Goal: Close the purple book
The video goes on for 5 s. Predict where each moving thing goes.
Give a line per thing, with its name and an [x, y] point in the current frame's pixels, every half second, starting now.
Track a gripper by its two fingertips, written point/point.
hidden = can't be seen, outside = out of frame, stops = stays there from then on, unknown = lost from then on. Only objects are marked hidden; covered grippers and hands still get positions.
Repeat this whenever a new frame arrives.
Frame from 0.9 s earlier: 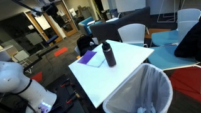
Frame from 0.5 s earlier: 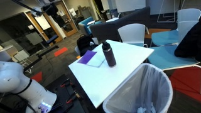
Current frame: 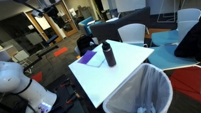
gripper: [67, 30]/[62, 28] [67, 34]/[62, 33] [68, 38]/[64, 37] [70, 39]/[67, 39] [75, 45]/[72, 44] [79, 47]/[76, 46] [84, 48]/[80, 48] [85, 49]/[82, 50] [87, 52]/[84, 52] [88, 52]/[85, 53] [88, 53]/[87, 53]

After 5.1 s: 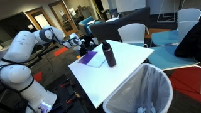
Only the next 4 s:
purple book: [93, 59] [91, 57] [91, 57] [92, 56] [93, 56] [95, 57] [97, 58] stops
gripper: [87, 53]/[87, 53] [86, 50]/[86, 50] [87, 45]/[87, 45] [93, 45]/[93, 45] [95, 46]/[95, 46] [98, 44]/[98, 44] [101, 44]/[101, 44] [101, 42]/[98, 43] [91, 39]/[87, 40]

